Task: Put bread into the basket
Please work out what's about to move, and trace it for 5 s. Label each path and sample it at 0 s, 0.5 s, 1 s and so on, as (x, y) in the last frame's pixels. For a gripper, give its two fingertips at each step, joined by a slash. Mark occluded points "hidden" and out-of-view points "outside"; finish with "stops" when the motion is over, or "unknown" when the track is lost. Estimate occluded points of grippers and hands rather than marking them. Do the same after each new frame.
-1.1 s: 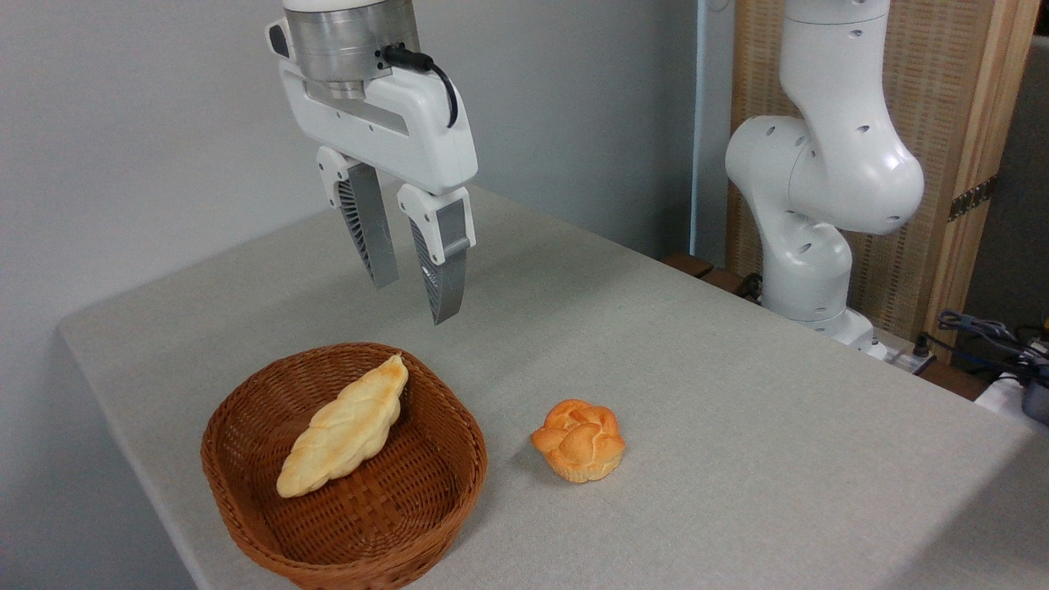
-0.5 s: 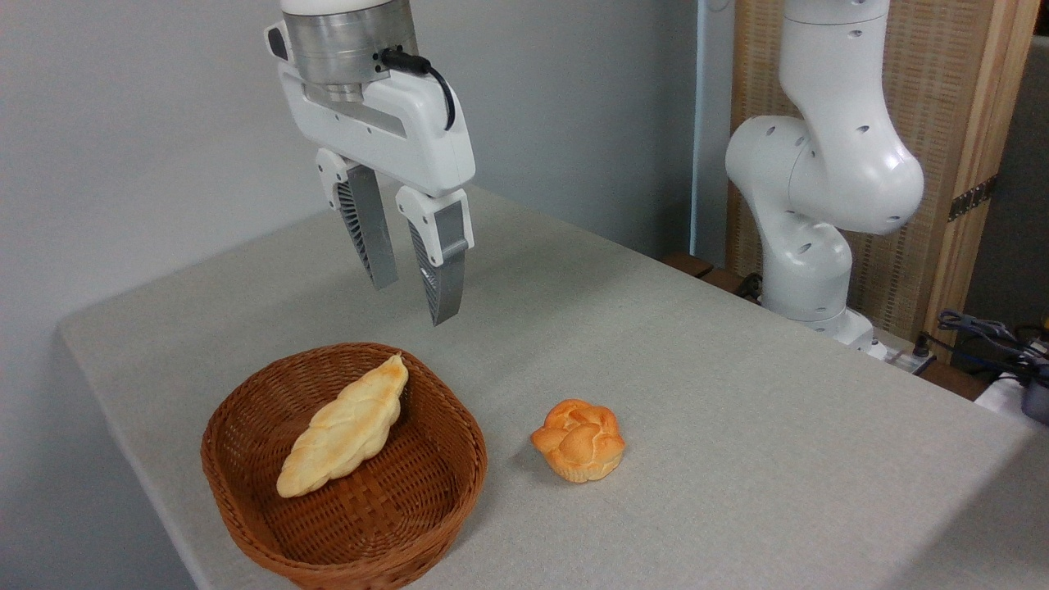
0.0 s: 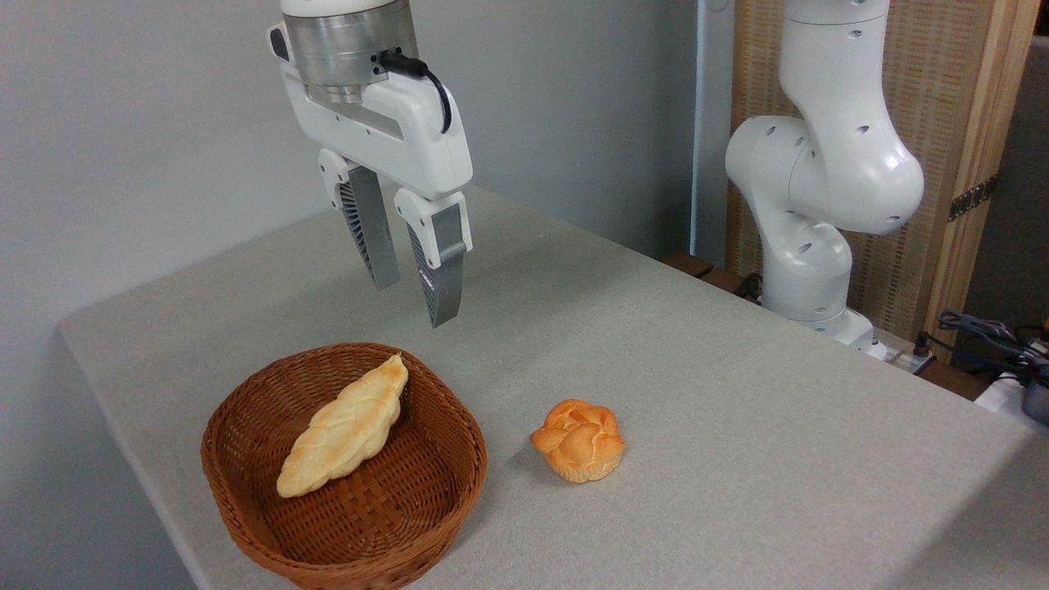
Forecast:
round orange bread roll: (579, 441) (579, 441) (579, 441) (576, 432) (574, 421) (571, 410) (465, 386) (360, 407) (345, 434) (349, 469) (352, 504)
robot gripper: (388, 285)/(444, 321) (456, 338)/(510, 375) (524, 391)/(577, 428) (543, 402)/(589, 435) (550, 404)/(588, 430) (557, 405)/(587, 425) (451, 384)/(483, 403) (347, 406)/(379, 426) (342, 397)/(377, 422) (364, 346)/(409, 376) (386, 295)/(441, 330)

